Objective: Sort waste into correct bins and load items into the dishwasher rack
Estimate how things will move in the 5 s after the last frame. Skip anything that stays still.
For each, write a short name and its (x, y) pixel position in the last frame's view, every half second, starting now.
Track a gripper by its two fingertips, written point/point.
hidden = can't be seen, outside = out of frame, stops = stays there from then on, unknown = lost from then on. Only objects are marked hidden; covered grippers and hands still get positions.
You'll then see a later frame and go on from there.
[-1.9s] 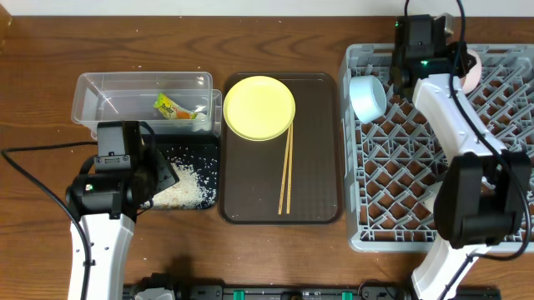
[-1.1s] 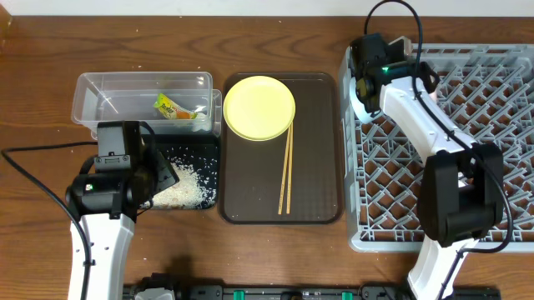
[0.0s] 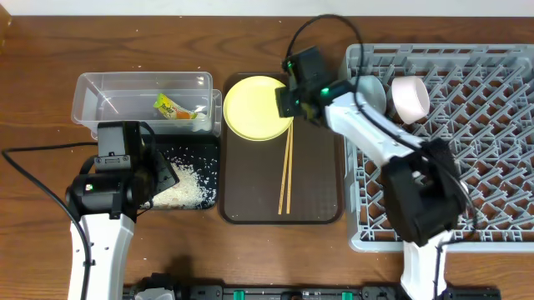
yellow plate: (259, 108) (265, 110) (267, 110) (268, 110) (270, 107) (288, 98) (368, 89) (422, 147) (416, 163) (400, 161) (402, 167)
robot's right gripper: (279, 101)/(298, 98) (284, 112)/(296, 111) (286, 105)/(303, 104) (296, 105)/(312, 103) (301, 107)/(301, 107) (322, 78)/(322, 78) (429, 73)/(429, 73) (464, 117)/(464, 117) (449, 127)/(450, 126) (426, 112)/(469, 99) (380, 87)/(417, 78)

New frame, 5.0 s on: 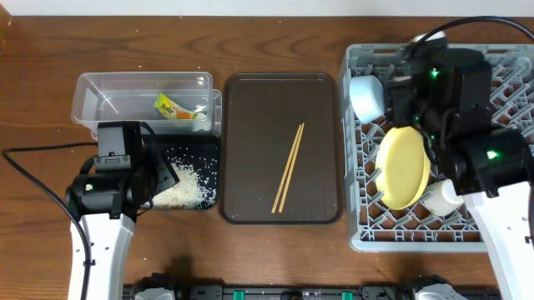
wooden chopstick: (291, 167) (291, 167) (291, 167) (294, 168) (301, 168) (317, 159) (351, 153) (369, 164) hidden hidden hidden
robot's right gripper: (380, 87)/(417, 78) (303, 141)/(328, 134) (288, 170)/(312, 167) (292, 173)/(313, 172) (302, 173)/(303, 173) (309, 161)/(309, 161) (370, 156)/(370, 156) (365, 167)/(372, 167) (333, 116)/(358, 115) (280, 134)/(304, 130) (284, 162)/(299, 161)

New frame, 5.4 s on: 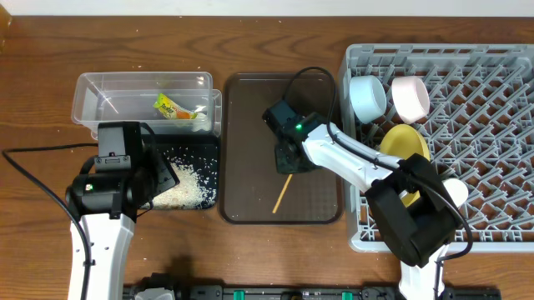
wooden chopstick: (293, 171) (298, 174) (299, 175) (331, 156) (372, 164) (361, 177) stops
robot's left gripper: (144, 184)/(168, 172) (144, 185)/(168, 172) (144, 185)/(168, 172) (144, 185)/(168, 172) (144, 185)/(168, 172) (141, 181)/(173, 166) (156, 189)/(190, 181) (144, 201)/(186, 194) stops
robot's right gripper: (293, 165)/(298, 165) (297, 170)/(302, 170) (299, 172)/(299, 172) (337, 143)/(337, 143) (372, 160)/(374, 160) (360, 152)/(377, 151) (368, 129)/(402, 128) (384, 163)/(433, 165) (389, 185)/(439, 187) (390, 200)/(439, 201) (390, 200)/(439, 201)

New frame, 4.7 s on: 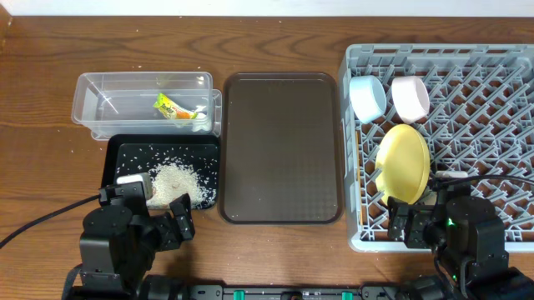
robot's left gripper: (144, 204)/(187, 197) (144, 204)/(187, 197) (145, 204)/(188, 197) (145, 204)/(188, 198) (145, 205)/(188, 198) (145, 205)/(188, 198) (145, 205)/(188, 198) (139, 205)/(182, 197) (149, 179)/(187, 174) (155, 172)/(194, 170) (156, 172)/(195, 170)
robot's right gripper: (390, 200)/(439, 201) (390, 200)/(439, 201) (393, 187)/(444, 189) (407, 171)/(458, 173) (396, 169)/(445, 168) (393, 171)/(441, 169) stops

